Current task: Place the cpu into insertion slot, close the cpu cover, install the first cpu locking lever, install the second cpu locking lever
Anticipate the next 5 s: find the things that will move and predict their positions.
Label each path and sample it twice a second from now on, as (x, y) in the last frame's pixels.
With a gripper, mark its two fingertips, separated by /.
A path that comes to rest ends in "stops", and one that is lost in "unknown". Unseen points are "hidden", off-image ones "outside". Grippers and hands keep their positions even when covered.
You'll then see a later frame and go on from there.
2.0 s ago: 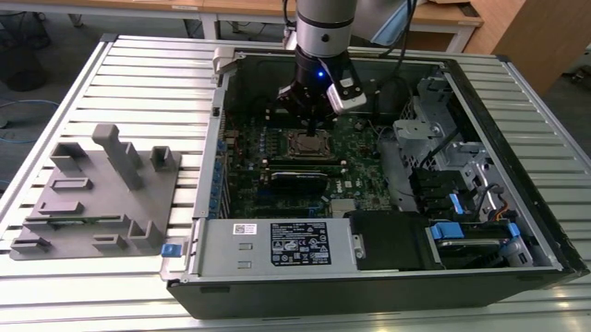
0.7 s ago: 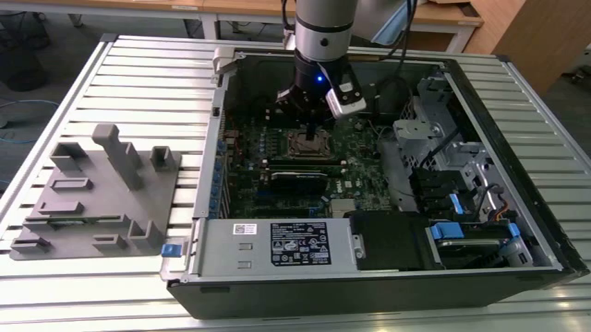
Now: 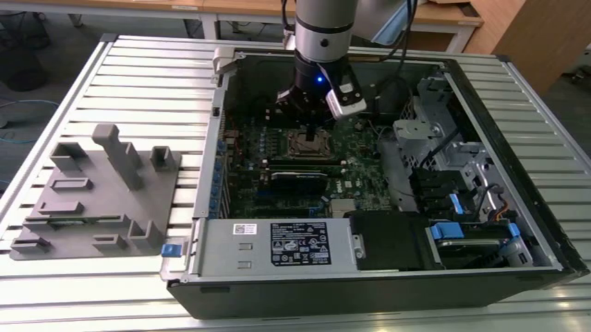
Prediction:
gripper: (311, 146)/(310, 146) (311, 145)/(310, 145) (311, 146)/(311, 146) (311, 148)/(311, 148) (312, 151)/(311, 151) (311, 151)/(311, 151) (307, 151)/(307, 151) (304, 152)/(304, 151) (301, 152)/(301, 152) stops

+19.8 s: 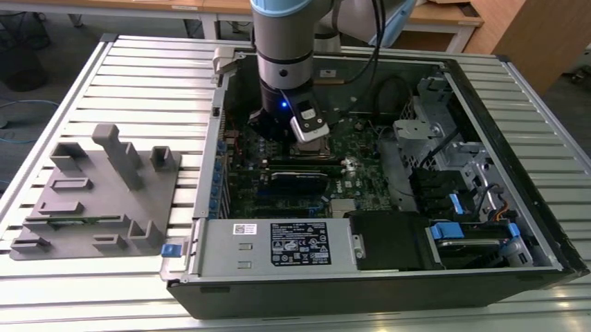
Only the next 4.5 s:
gripper: (289, 159)/(288, 159) (289, 156)/(289, 156) (289, 154)/(289, 154) (289, 154)/(289, 154) (289, 154)/(289, 154) (291, 154)/(291, 154) (299, 154)/(299, 154) (308, 154)/(307, 154) (311, 151)/(311, 151) (311, 148)/(311, 148)

